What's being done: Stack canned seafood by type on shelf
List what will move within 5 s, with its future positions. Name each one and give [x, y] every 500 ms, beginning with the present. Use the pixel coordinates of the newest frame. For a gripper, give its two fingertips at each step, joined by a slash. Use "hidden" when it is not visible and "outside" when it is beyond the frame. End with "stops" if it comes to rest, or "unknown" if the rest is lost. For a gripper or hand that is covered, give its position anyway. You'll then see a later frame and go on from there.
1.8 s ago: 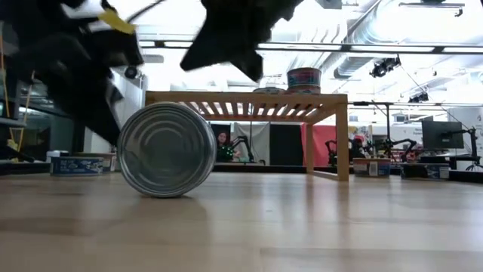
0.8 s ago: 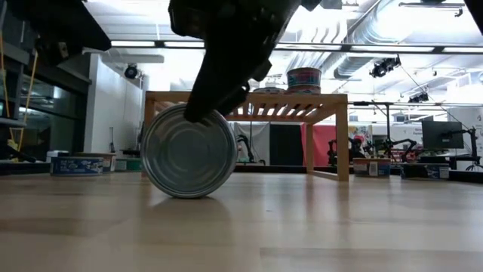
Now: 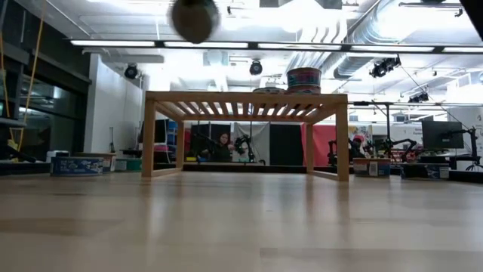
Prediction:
green seafood can: [194, 18] [227, 66] [229, 84] [231, 86] [232, 88] [233, 90] [233, 91] [233, 91] [233, 91] [232, 91] [229, 90]
robot's right gripper: [192, 5]/[197, 3] [221, 61]/[224, 56] [223, 81]/[225, 75] [228, 85]/[229, 77] [224, 89]/[228, 79] [203, 42]/[216, 45] [306, 102]/[306, 105] [438, 135]/[439, 134] [424, 146]/[424, 146] [430, 157]/[430, 157] [421, 167]/[421, 167]

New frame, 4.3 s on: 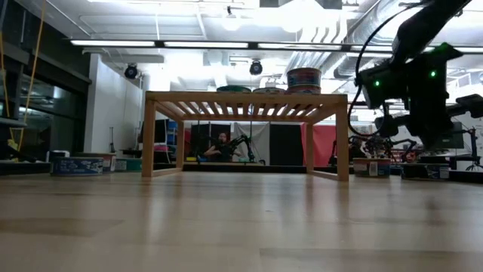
blue and black seafood can: [425, 172] [426, 172] [427, 173] [427, 173] [427, 173] [427, 173] [430, 173] [435, 175] [416, 175] [398, 177] [394, 177]
slatted wooden shelf: [245, 134] [241, 134] [237, 134] stops
robot's right gripper: [429, 147]/[429, 147] [423, 165]/[423, 165] [421, 169]/[421, 169] [425, 166]/[425, 166] [431, 164]/[431, 164] [432, 164]/[432, 164] [435, 166]/[435, 166] [440, 169]/[440, 169] [421, 172]/[421, 172] [394, 164]/[394, 164] [409, 151]/[409, 151]

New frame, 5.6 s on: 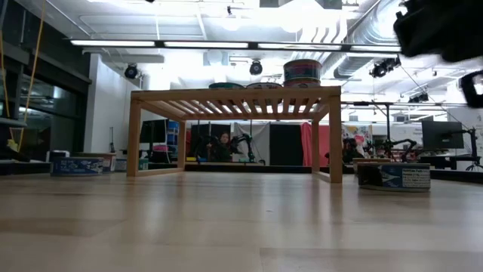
robot's left gripper: outside outside outside outside [216, 9]/[216, 9] [212, 35]/[212, 35] [226, 56]/[226, 56] [236, 82]/[236, 82] [231, 91]/[231, 91] [227, 97]/[227, 97] [224, 100]/[224, 100]
robot's right gripper: [417, 51]/[417, 51] outside outside outside outside [264, 15]/[264, 15] [251, 35]/[251, 35] [259, 42]/[259, 42] [257, 41]/[257, 41] [256, 40]/[256, 40] [259, 43]/[259, 43]

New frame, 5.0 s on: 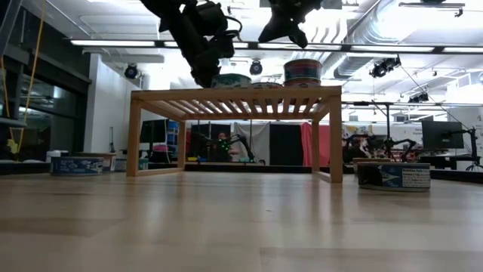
green seafood can: [231, 82] [232, 82] [232, 82] [232, 82] [232, 82] [232, 82] [232, 82] [226, 81] [220, 81] stops
pink and white seafood can: [265, 89] [266, 89] [266, 90] [265, 92] [265, 92] [265, 92] [260, 93] [246, 93] [235, 93] [230, 93] [230, 93]
slatted wooden shelf: [235, 134] [235, 134] [235, 134] [235, 134] [235, 134] [235, 134] [235, 134] [227, 134] [220, 134] [216, 134] [216, 134]
red and teal seafood can: [303, 70] [303, 70] [304, 70] [304, 70] [304, 70] [304, 70] [304, 70] [298, 70] [291, 70] stops
red seafood can: [303, 87] [303, 87] [304, 87] [304, 87] [304, 87] [304, 87] [304, 87] [298, 87] [291, 87] stops
robot's left gripper: [224, 100]/[224, 100] [207, 47]/[207, 47] [200, 25]/[200, 25] [201, 23]/[201, 23] [221, 21]/[221, 21] [257, 81]/[257, 81] [256, 90]/[256, 90] [241, 99]/[241, 99] [231, 90]/[231, 90] [219, 85]/[219, 85] [200, 96]/[200, 96]
robot's right gripper: [259, 42]/[259, 42] [263, 70]/[263, 70] [266, 87]/[266, 87] [249, 85]/[249, 85] [254, 49]/[254, 49] [274, 16]/[274, 16] [275, 16]/[275, 16] [276, 16]/[276, 16] [275, 18]/[275, 18] [251, 62]/[251, 62] [249, 95]/[249, 95]

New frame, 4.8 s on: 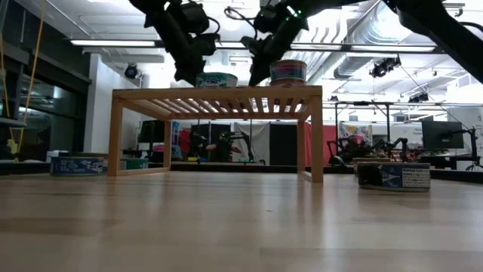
green seafood can: [217, 81] [217, 81] [217, 81] [216, 80] [216, 80] [216, 80] [216, 80] [216, 80] [220, 83] [223, 86] [227, 89]
pink and white seafood can: [230, 93] [230, 93] [230, 93] [224, 93] [224, 93] [222, 93] stops
robot's left gripper: [208, 92]/[208, 92] [198, 96]/[198, 96] [198, 96]/[198, 96] [197, 95]/[197, 95] [223, 82]/[223, 82] [217, 90]/[217, 90] [201, 96]/[201, 96] [194, 87]/[194, 87] [195, 38]/[195, 38] [189, 16]/[189, 16] [189, 16]/[189, 16]
robot's right gripper: [250, 86]/[250, 86] [248, 104]/[248, 104] [247, 101]/[247, 101] [230, 87]/[230, 87] [257, 55]/[257, 55] [267, 40]/[267, 40] [267, 39]/[267, 39] [243, 12]/[243, 12] [218, 40]/[218, 40] [215, 83]/[215, 83] [232, 91]/[232, 91]

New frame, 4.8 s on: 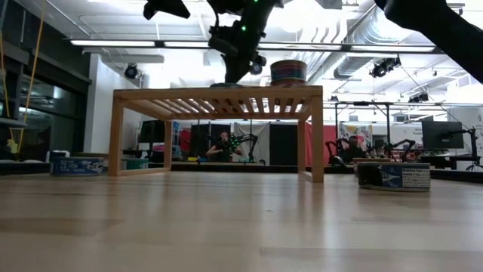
green seafood can: [226, 88] [229, 89] [229, 89] [229, 89] [229, 89] [229, 89] [244, 89] [256, 88] stops
pink and white seafood can: [220, 95] [222, 95] [222, 95] [218, 95] [203, 94] [192, 92] [208, 89] [219, 89] [218, 89] [214, 89] [212, 89]
robot's left gripper: [189, 16]/[189, 16] [198, 19]/[198, 19] [235, 86]/[235, 86] [227, 99]/[227, 99] [204, 96]/[204, 96] [194, 95]/[194, 95] [210, 90]/[210, 90] [222, 85]/[222, 85] [215, 87]/[215, 87] [218, 84]/[218, 84] [219, 85]/[219, 85]
robot's right gripper: [228, 90]/[228, 90] [234, 61]/[234, 61] [270, 1]/[270, 1] outside outside stops

